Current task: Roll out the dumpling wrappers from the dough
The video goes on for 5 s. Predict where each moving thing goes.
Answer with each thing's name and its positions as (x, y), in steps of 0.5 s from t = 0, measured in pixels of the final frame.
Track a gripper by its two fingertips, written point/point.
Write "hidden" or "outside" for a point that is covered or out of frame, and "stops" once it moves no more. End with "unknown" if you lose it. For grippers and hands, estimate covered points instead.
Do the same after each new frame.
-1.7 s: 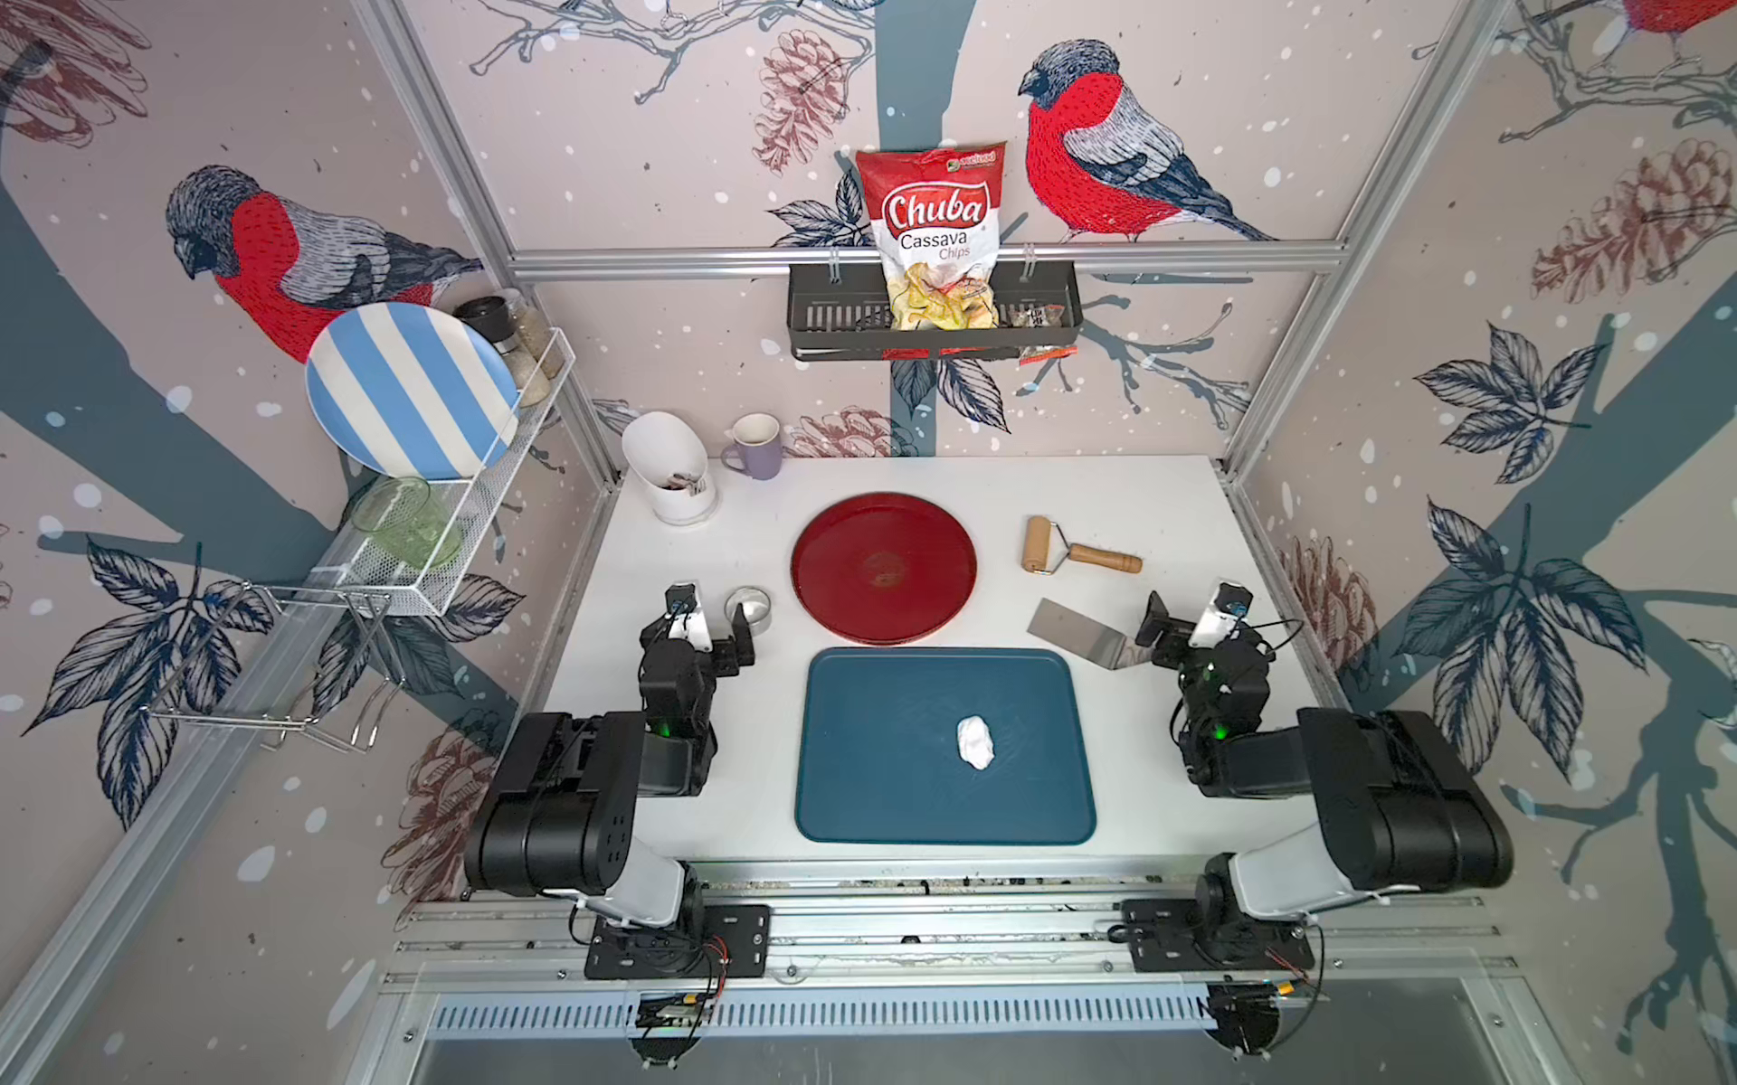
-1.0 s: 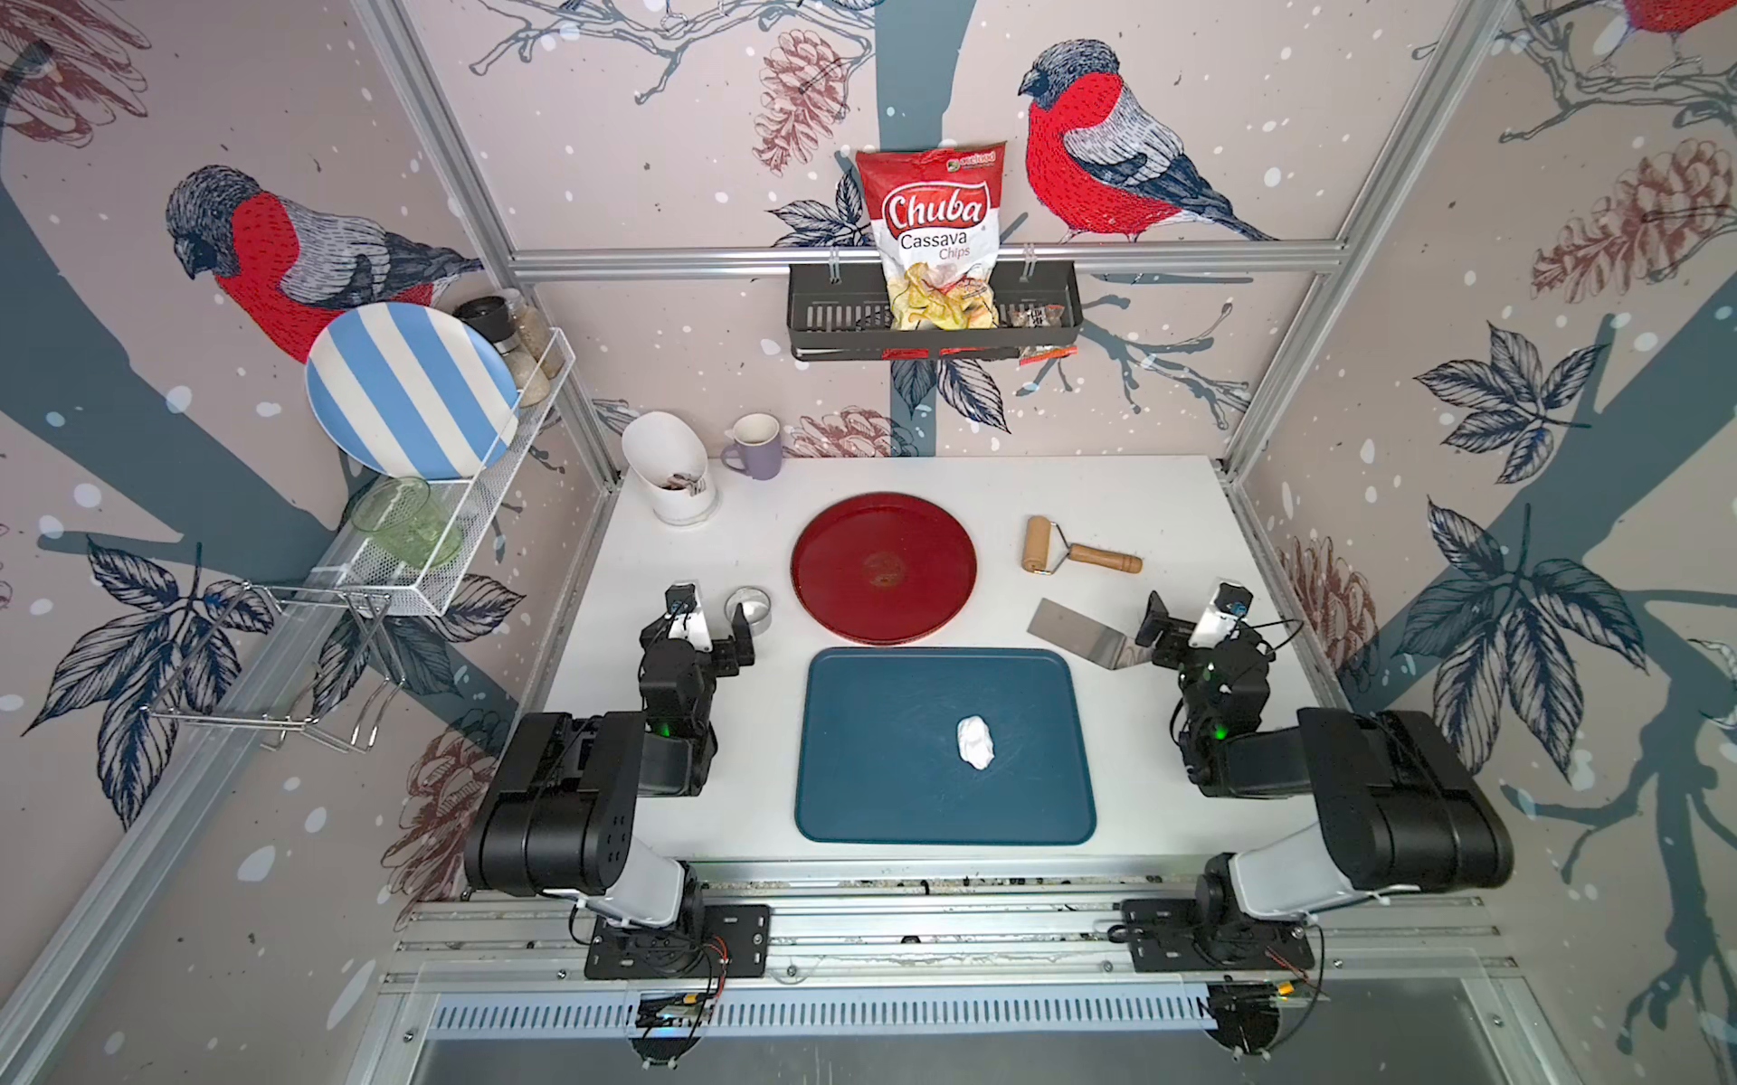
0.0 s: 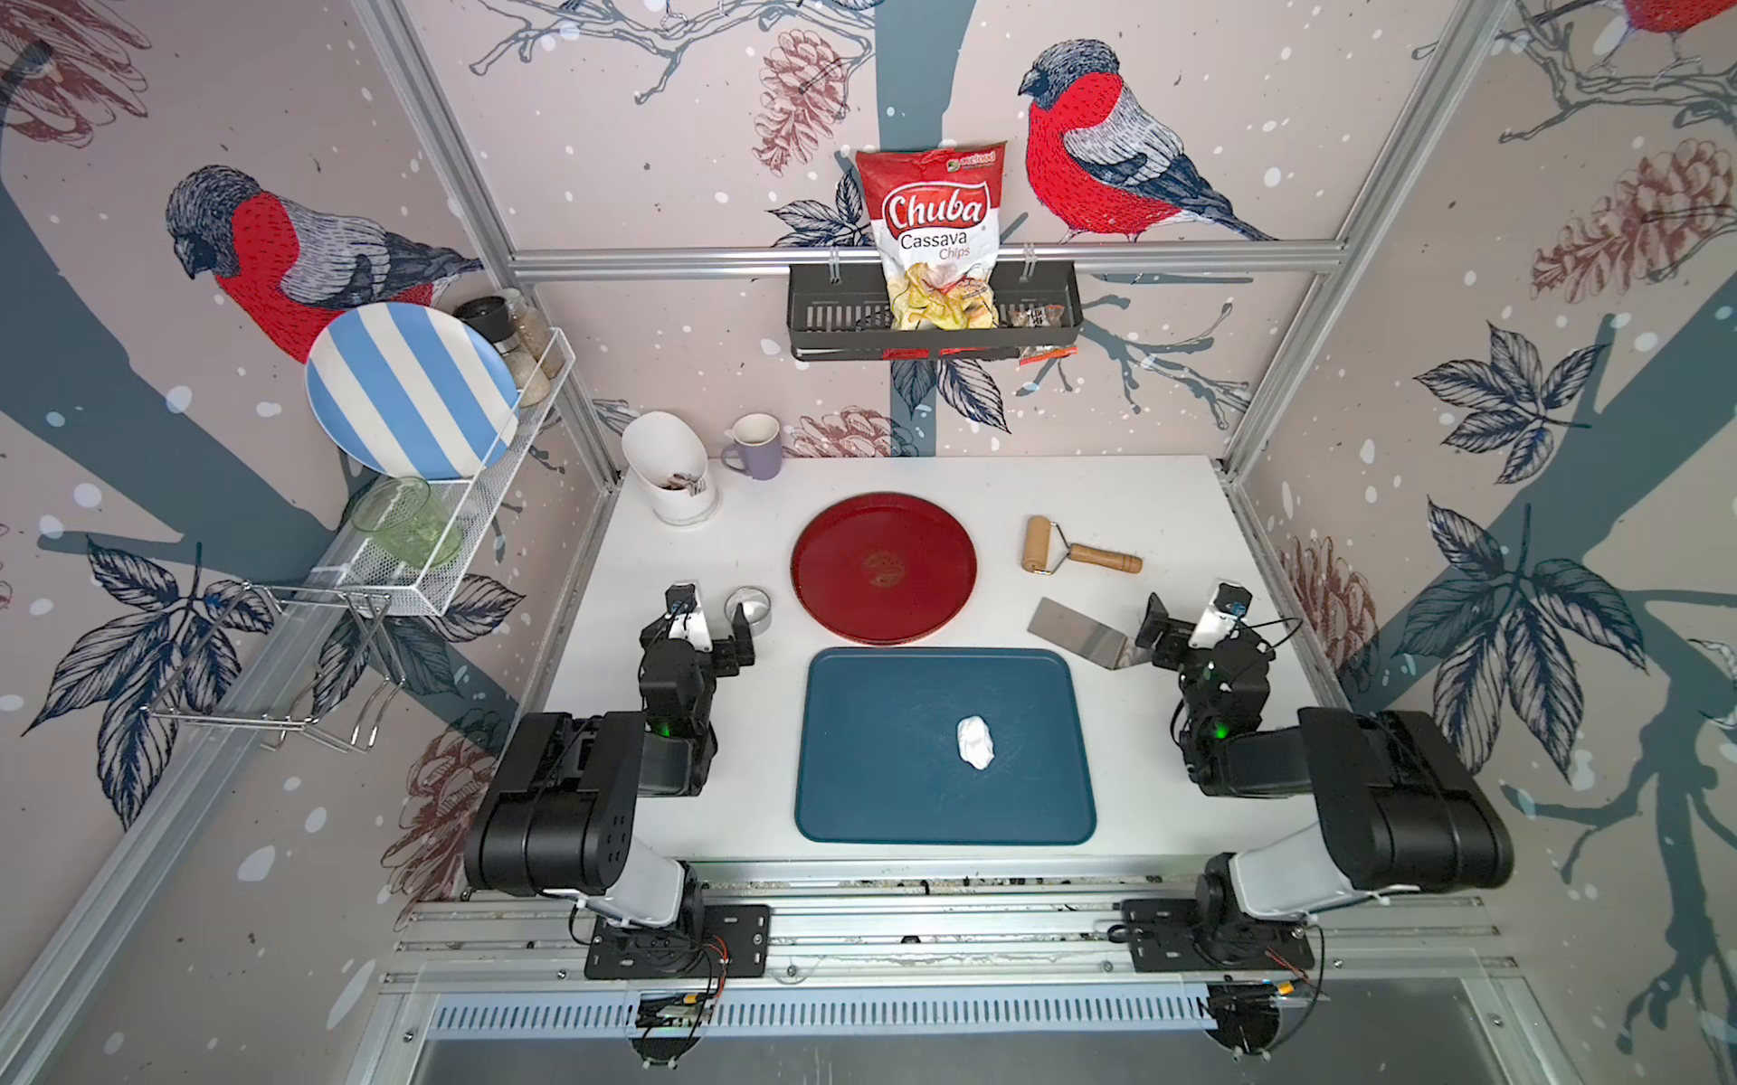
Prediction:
wooden dough roller: (1072, 551) (1072, 551) (1072, 551) (1072, 551) (1072, 551) (1072, 551) (1072, 550) (1074, 545) (1052, 544) (1033, 562) (1027, 591)
robot's left gripper: (676, 611)/(739, 607) (632, 584)/(696, 560) (698, 587)/(755, 567) (776, 608)/(830, 602) (786, 604)/(841, 605) (787, 604)/(842, 605) (787, 604)/(842, 605) (786, 603)/(841, 604) (785, 599)/(840, 602) (824, 594)/(877, 613) (873, 596)/(923, 624)
robot's right gripper: (1153, 598)/(1221, 612) (1174, 540)/(1242, 560) (1110, 508)/(1169, 532) (1061, 531)/(1108, 556) (1048, 548)/(1071, 563) (1051, 559)/(1065, 569) (1053, 560)/(1058, 563) (1060, 559)/(1062, 560) (1067, 547)/(1069, 548) (1025, 578)/(1027, 577) (1024, 610)/(1025, 609)

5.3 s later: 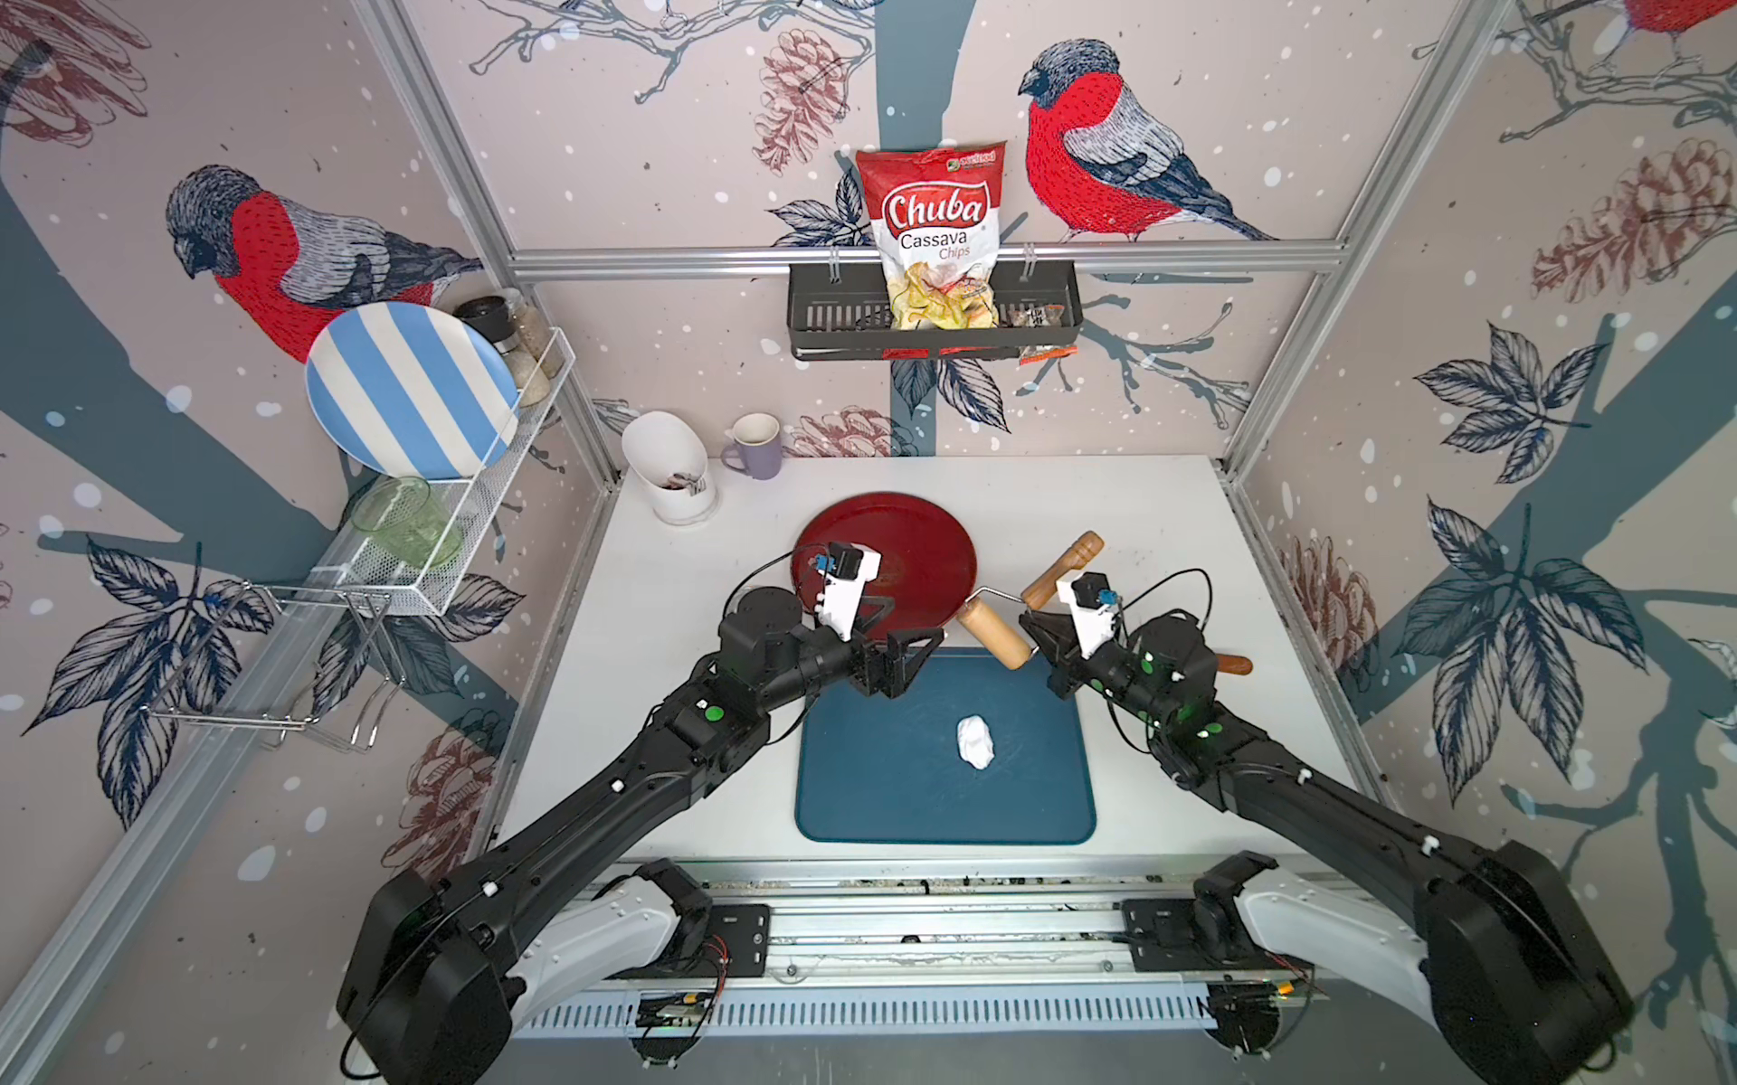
wooden dough roller: (1026, 602) (1009, 636) (1004, 643) (1000, 643) (994, 646) (997, 650) (1004, 662) (1004, 666) (1000, 667) (990, 659) (988, 656)
robot's left gripper: (896, 602)/(942, 634) (944, 627)/(972, 651) (955, 645)/(968, 657) (966, 650)/(967, 651) (958, 655)/(960, 656) (958, 657)/(960, 659) (963, 667)/(964, 670) (964, 670)/(964, 673) (918, 613)/(957, 667) (914, 606)/(965, 653) (966, 621)/(1008, 667)
robot's right gripper: (1023, 617)/(1025, 616) (1004, 648)/(1006, 646) (999, 655)/(1000, 653) (1000, 657)/(1001, 655) (993, 674)/(1022, 629) (1063, 622)/(1095, 593) (1063, 602)/(1076, 586) (1058, 597)/(1059, 595) (1053, 596)/(1055, 595) (1048, 597)/(1051, 599) (1043, 603)/(1045, 606)

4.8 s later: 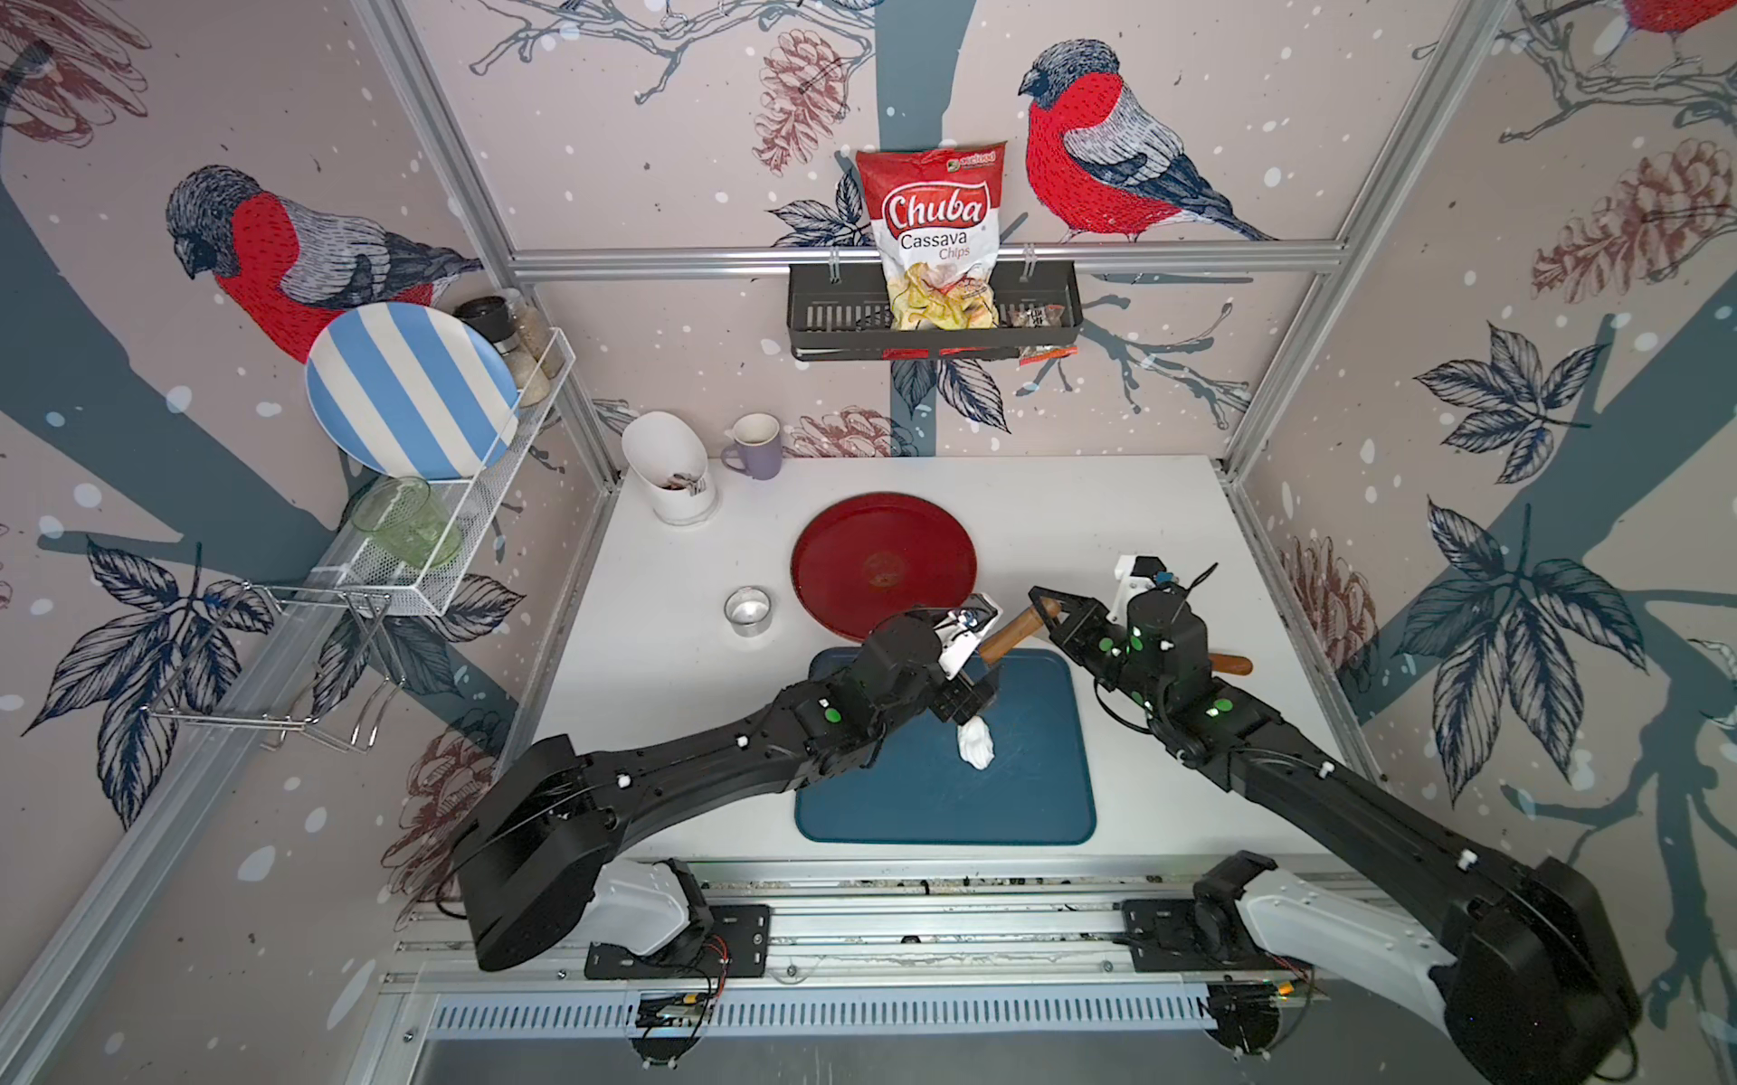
wooden dough roller: (985, 656) (993, 654) (984, 657) (976, 660) (972, 667) (969, 674) (965, 678) (964, 678) (970, 692) (996, 689) (988, 684)
robot's left gripper: (952, 615)/(999, 664) (983, 634)/(1010, 666) (991, 650)/(1002, 663) (963, 652)/(974, 668) (959, 675)/(968, 693) (958, 675)/(966, 694) (963, 674)/(970, 693) (962, 675)/(970, 694) (952, 641)/(983, 705) (859, 629)/(922, 671) (815, 650)/(884, 666)
robot's right gripper: (1042, 601)/(1045, 604) (1045, 603)/(1047, 606) (1047, 601)/(1057, 612) (1063, 585)/(1095, 599) (1012, 636)/(1039, 623) (982, 658)/(1003, 648) (967, 665)/(982, 659) (965, 666)/(976, 662) (970, 663)/(980, 659) (1009, 648)/(1023, 646) (999, 646)/(1016, 643)

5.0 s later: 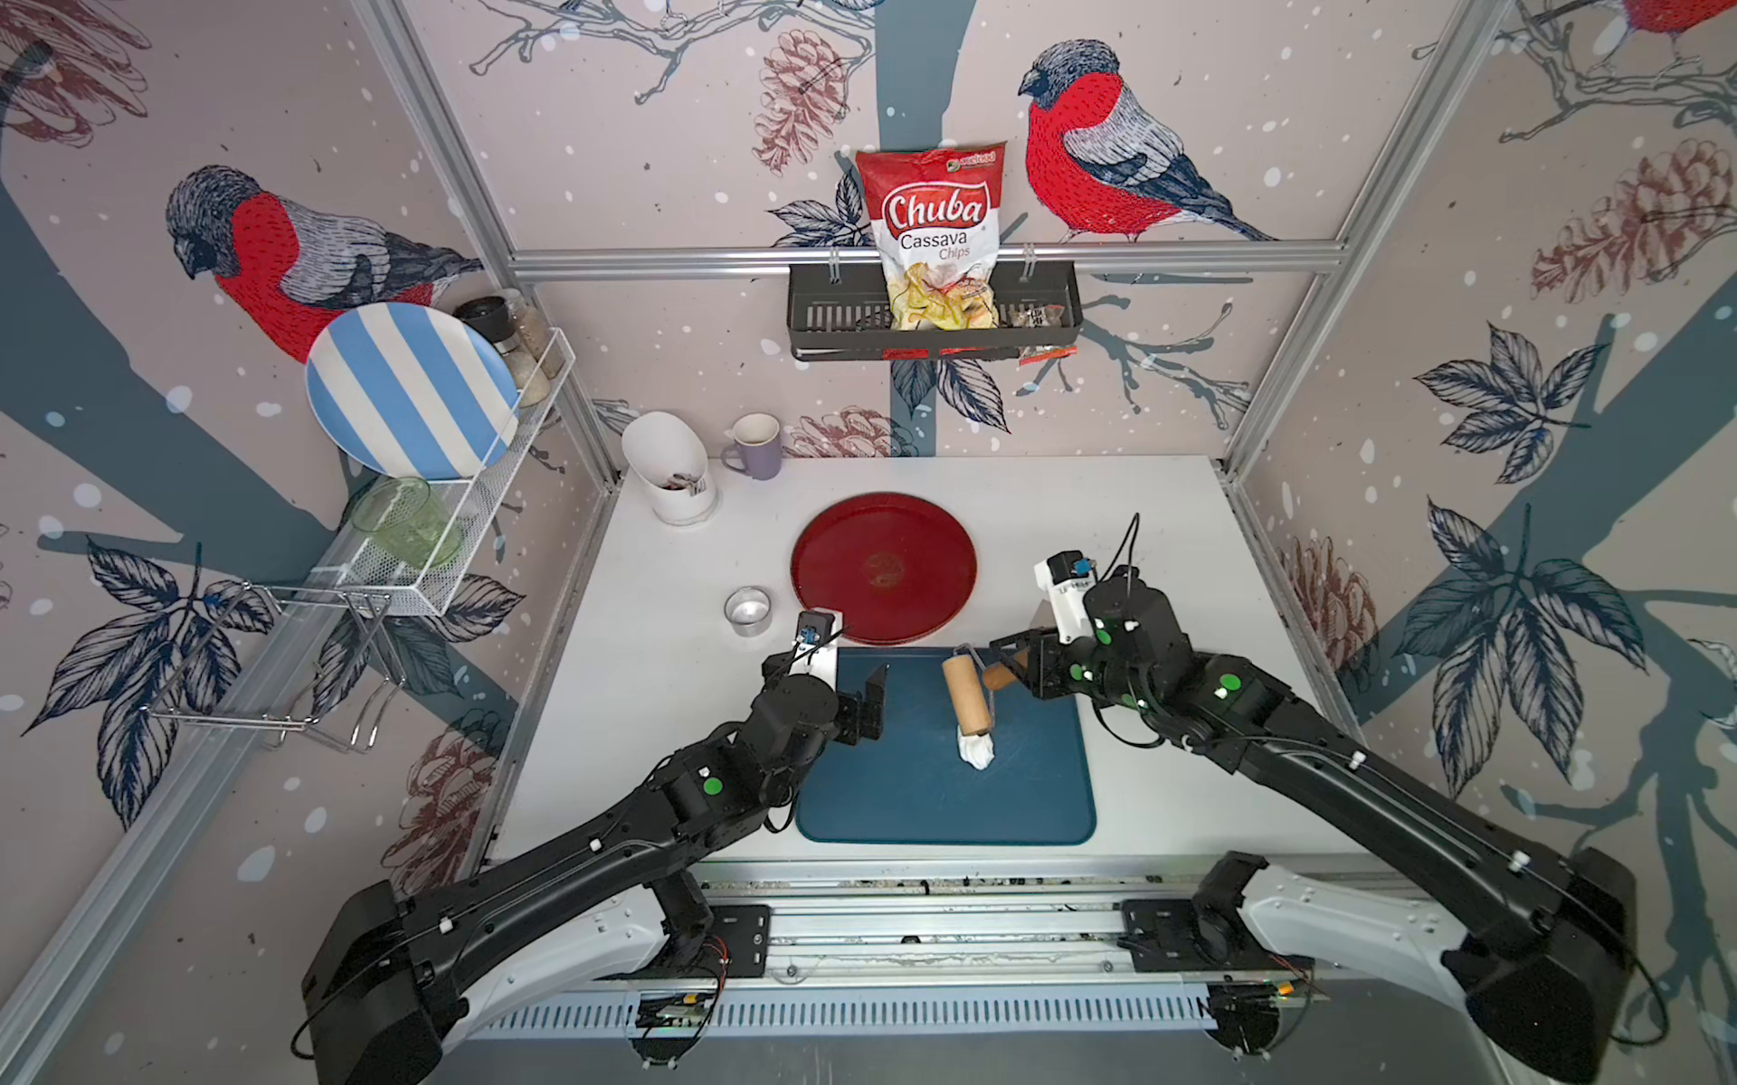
wooden dough roller: (988, 684) (977, 697) (953, 694) (962, 692) stops
robot's left gripper: (815, 650)/(884, 666) (823, 678)/(888, 697) (901, 654)/(948, 699) (955, 664)/(983, 701) (981, 681)/(991, 696) stops

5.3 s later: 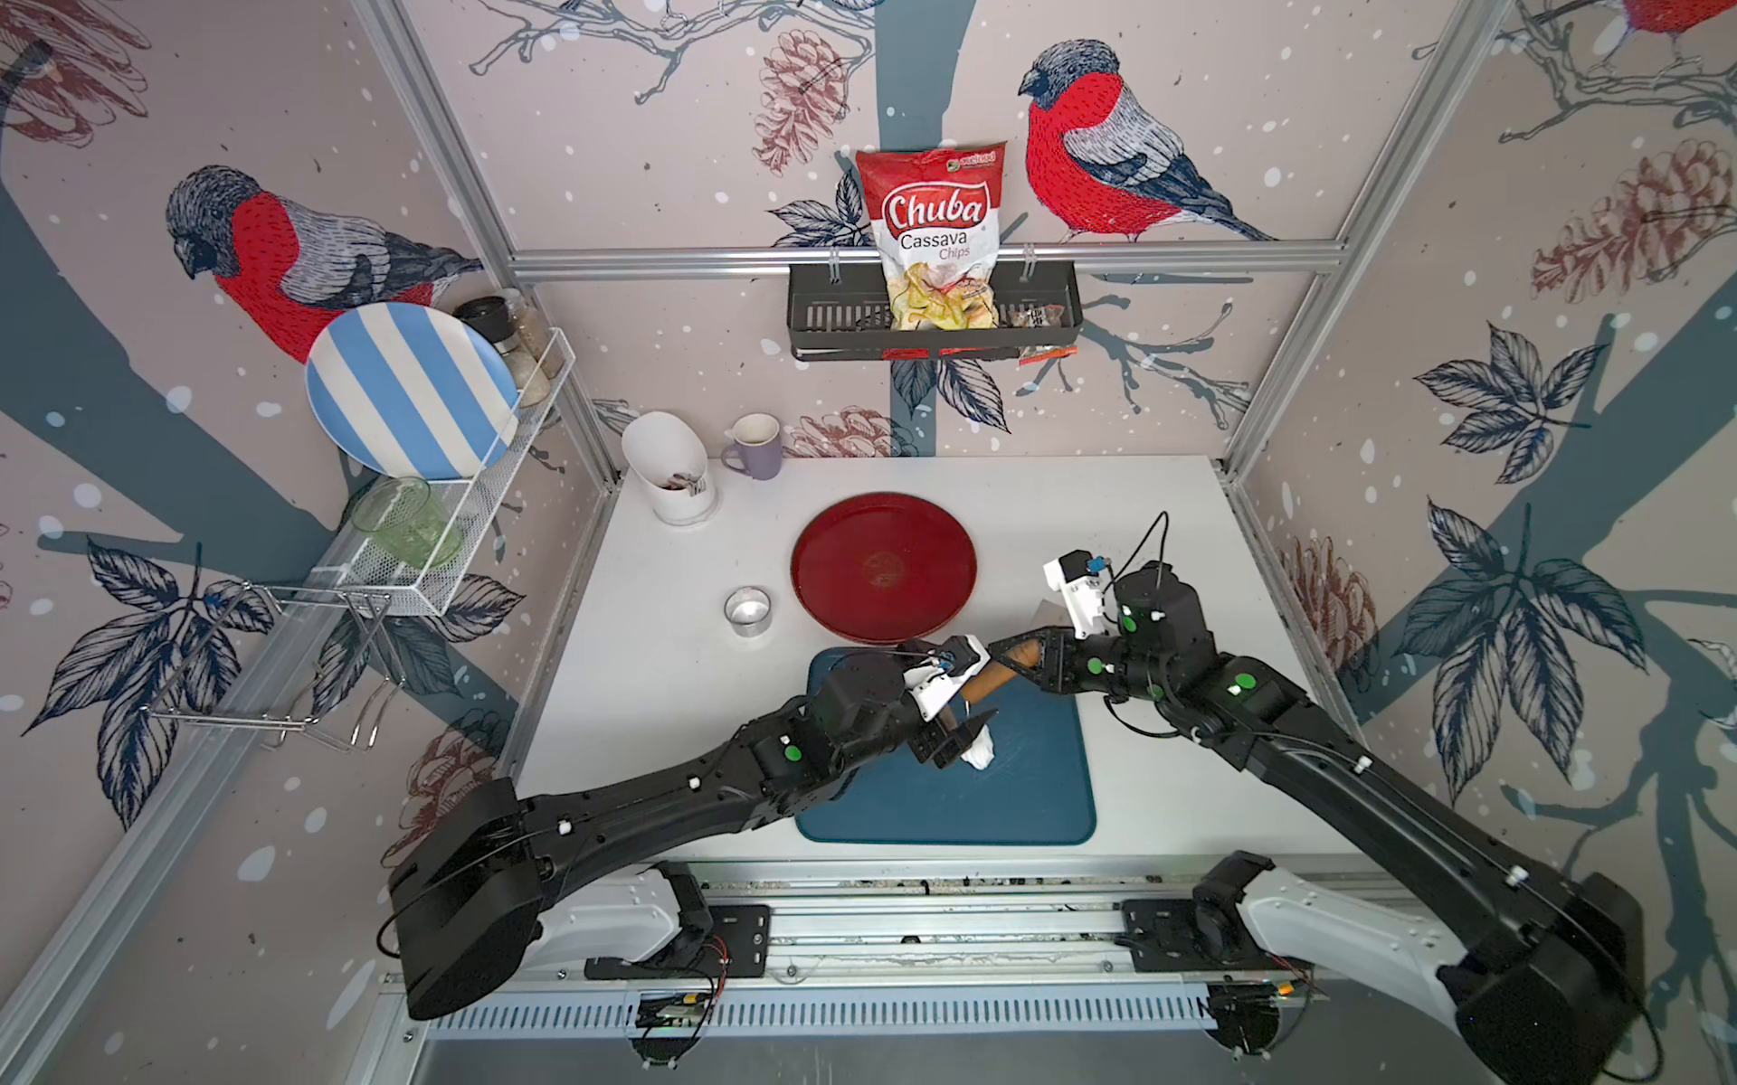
wooden dough roller: (974, 694) (993, 687) (1002, 688) (1007, 690) (1015, 691) (1028, 689) (1016, 695) (1023, 703) (1016, 702) (1008, 700) (1001, 699)
robot's left gripper: (955, 652)/(994, 709) (844, 634)/(911, 658) (796, 698)/(855, 700) (789, 728)/(822, 724) (815, 707)/(820, 707) stops
robot's right gripper: (1001, 649)/(1008, 649) (1027, 643)/(1036, 643) (1039, 650)/(1049, 650) (1039, 656)/(1049, 656) (1040, 655)/(1049, 655) (1055, 652)/(1065, 652) (1035, 655)/(1045, 655) (1038, 663)/(1048, 663) (1031, 645)/(1041, 645) (1024, 655)/(1034, 655) (1020, 661)/(1030, 661)

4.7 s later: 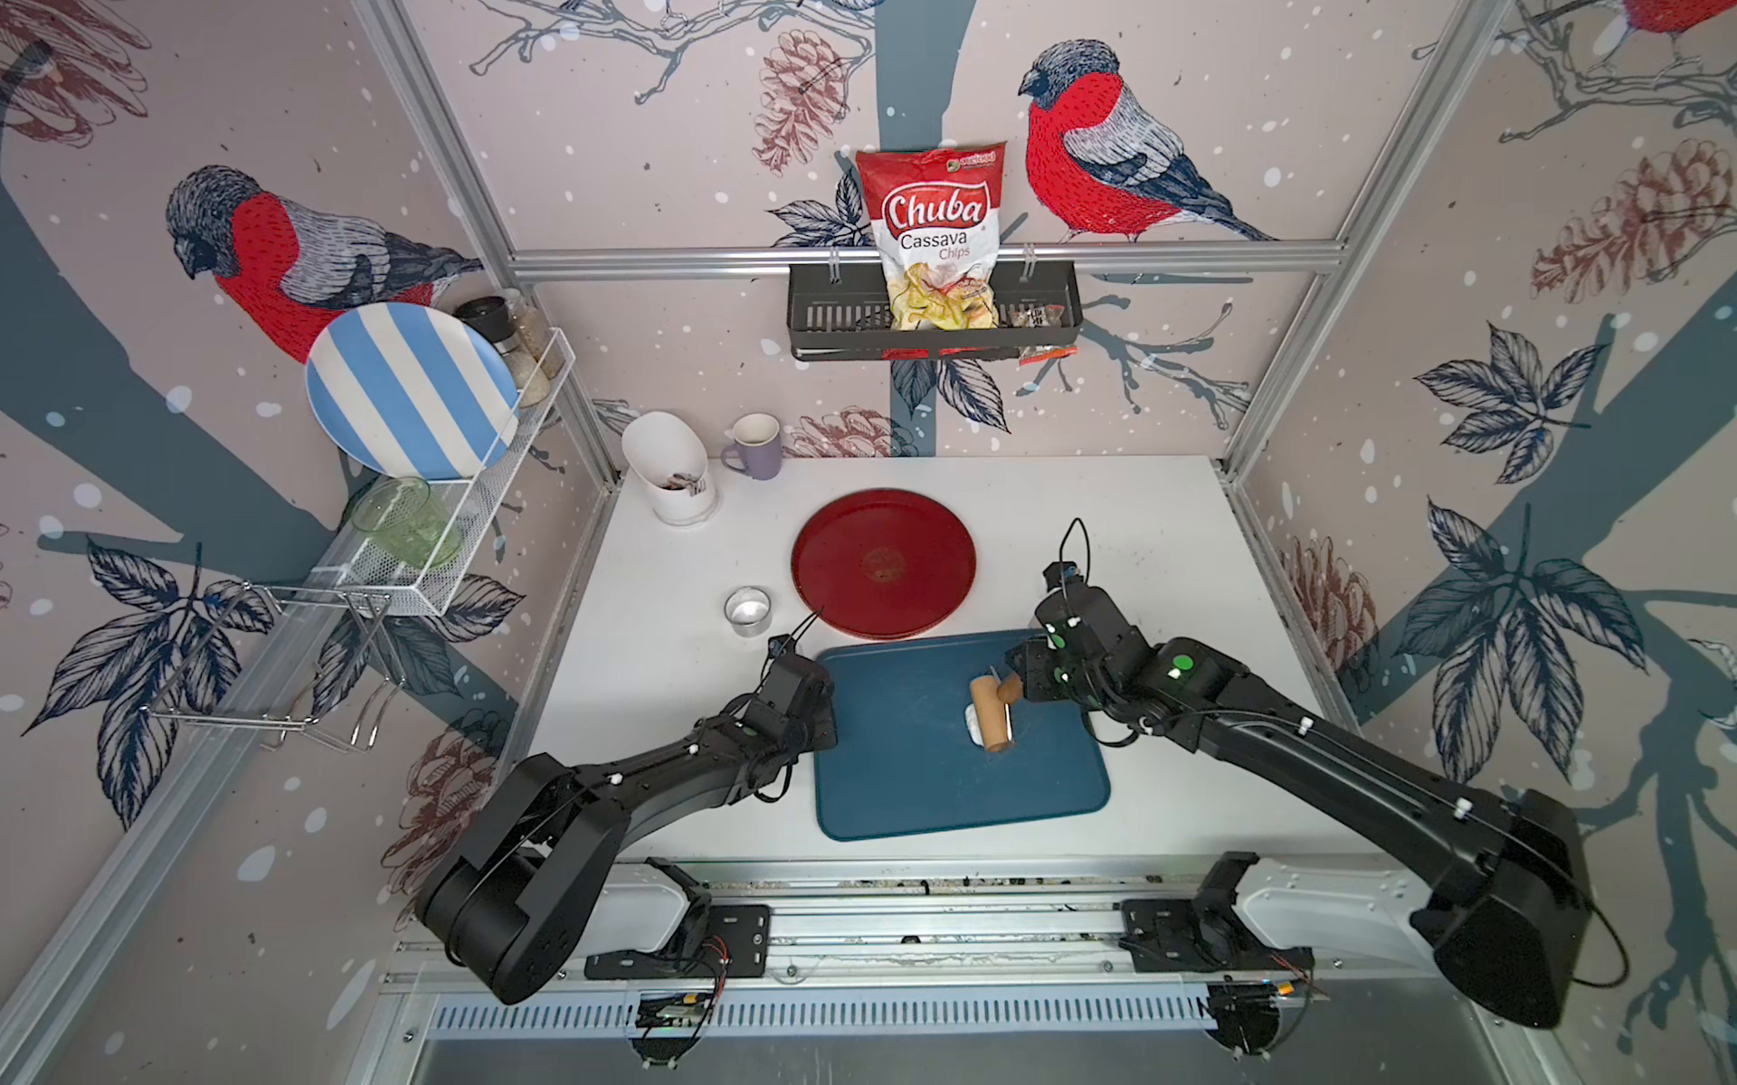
robot's right gripper: (1023, 657)/(1033, 656) (1019, 663)/(1029, 663) (1023, 660)/(1033, 660) (1013, 662)/(1023, 663) (1036, 661)/(1045, 662) (1023, 661)/(1033, 661) (1055, 659)/(1065, 660) (1068, 658)/(1078, 659) (1050, 654)/(1060, 655) stops

